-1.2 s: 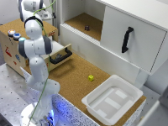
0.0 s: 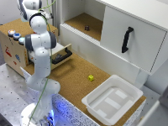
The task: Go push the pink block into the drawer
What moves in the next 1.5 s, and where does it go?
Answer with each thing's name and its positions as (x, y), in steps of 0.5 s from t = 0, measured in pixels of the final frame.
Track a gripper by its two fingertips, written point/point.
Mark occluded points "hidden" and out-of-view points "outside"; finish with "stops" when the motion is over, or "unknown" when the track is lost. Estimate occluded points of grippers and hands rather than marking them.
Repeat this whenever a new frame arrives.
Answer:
gripper: (36, 25)/(31, 26) (35, 25)/(35, 25) (35, 27)/(35, 27) (36, 29)/(36, 29)

